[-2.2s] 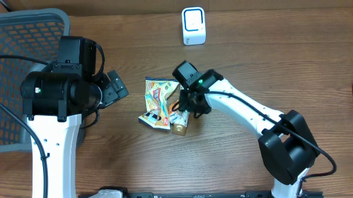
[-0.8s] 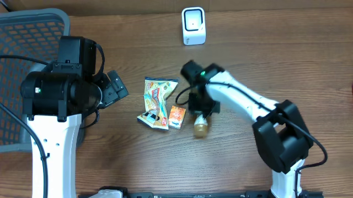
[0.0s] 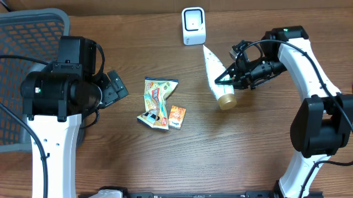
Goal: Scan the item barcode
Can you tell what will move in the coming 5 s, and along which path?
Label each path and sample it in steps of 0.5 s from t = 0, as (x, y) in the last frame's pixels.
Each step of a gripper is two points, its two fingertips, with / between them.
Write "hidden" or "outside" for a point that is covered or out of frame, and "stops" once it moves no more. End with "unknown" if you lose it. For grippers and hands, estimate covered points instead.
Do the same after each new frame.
white tube with gold cap: (218, 78) (208, 79) (196, 89) (183, 99) (197, 63) (213, 22) (199, 23) (188, 24) (189, 29) (190, 33) (194, 39)
robot's right gripper: (216, 84)/(217, 85) (207, 85)/(207, 86) (181, 111)/(182, 111) (182, 112)/(182, 112) (199, 71)/(200, 71) (207, 28)/(209, 28) (185, 30)/(186, 30) (184, 31)/(185, 31) (195, 39)/(196, 40) (192, 42)/(194, 43) (189, 45)/(191, 45)

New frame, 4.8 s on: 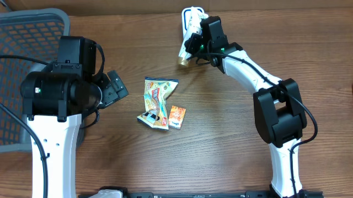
white tube with gold cap: (191, 36) (241, 32) (309, 21) hidden hidden hidden hidden hidden hidden hidden hidden
yellow snack bag with blue edges: (157, 103) (157, 103) (157, 103) (157, 103) (157, 103) (157, 103) (157, 103) (157, 103) (161, 102) (169, 100) (180, 98)
small orange packet: (176, 117) (176, 117) (176, 117) (176, 117) (176, 117) (176, 117) (176, 117) (176, 117) (179, 117) (184, 117) (189, 118)
robot's right gripper: (188, 44)/(189, 45) (221, 32)/(222, 33) (346, 60)/(347, 61) outside outside outside (329, 42)/(338, 59) (203, 55)/(223, 59) (159, 91)/(181, 91) (157, 100)/(171, 99) (192, 95)/(193, 95)

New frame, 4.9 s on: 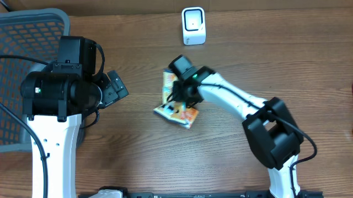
yellow snack bag with blue edges: (175, 98) (201, 96) (226, 93) (244, 93) (251, 96) (257, 97) (262, 96) (265, 102) (256, 103) (251, 105) (249, 107)
small orange packet: (188, 118) (192, 118) (195, 119) stops
robot's right gripper: (182, 98)/(182, 98) (232, 88)/(238, 90) (250, 85)/(258, 87) (247, 81)/(247, 81) (248, 99)/(248, 99) (262, 71)/(262, 72) (256, 97)/(256, 97) (264, 78)/(264, 78) (270, 93)/(270, 93) (266, 108)/(266, 108) (253, 89)/(266, 93)

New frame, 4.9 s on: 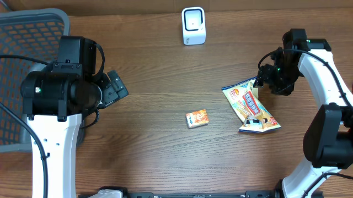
yellow snack bag with blue edges: (250, 106) (247, 111) (243, 107) (239, 104) (235, 101) (239, 104) (243, 107) (245, 109) (246, 110) (249, 116) (251, 119)
robot's right gripper: (254, 87)/(270, 92) (246, 108)/(255, 110) (234, 83)/(234, 83) (233, 87)/(235, 89) (247, 91)/(252, 94) (240, 89)/(240, 89) (238, 103)/(238, 103) (250, 97)/(250, 97) (255, 109)/(255, 109) (257, 118)/(257, 118) (227, 121)/(255, 122)

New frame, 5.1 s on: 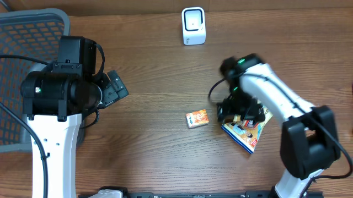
yellow snack bag with blue edges: (251, 119) (252, 120) (252, 121) (208, 91) (182, 98) (184, 93) (186, 91) (186, 91) (186, 91) (187, 91) (195, 86)
robot's right gripper: (225, 127)/(254, 126) (229, 138)/(255, 132) (240, 131)/(240, 131) (207, 92)/(207, 92) (170, 97)/(170, 97) (218, 88)/(230, 90) (213, 89)/(224, 88) (177, 98)/(187, 87) (181, 98)/(190, 88) (179, 102)/(188, 91) (189, 95)/(193, 91)

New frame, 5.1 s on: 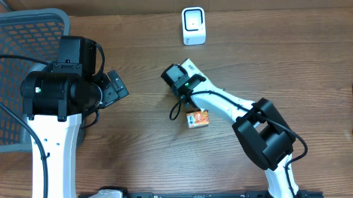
yellow snack bag with blue edges: (197, 84) (189, 54) (180, 28) (193, 47) (214, 74) (228, 78) (230, 78) (230, 77) (227, 68) (213, 35) (191, 19)
robot's right gripper: (195, 90)/(195, 89) (186, 73)/(186, 72) (190, 9)/(190, 9) (189, 48)/(189, 48) (213, 73)/(214, 74) (249, 74)/(261, 79) (230, 74)/(245, 73) (225, 82)/(240, 77) (232, 79)/(232, 78) (215, 32)/(215, 32) (186, 31)/(186, 31)

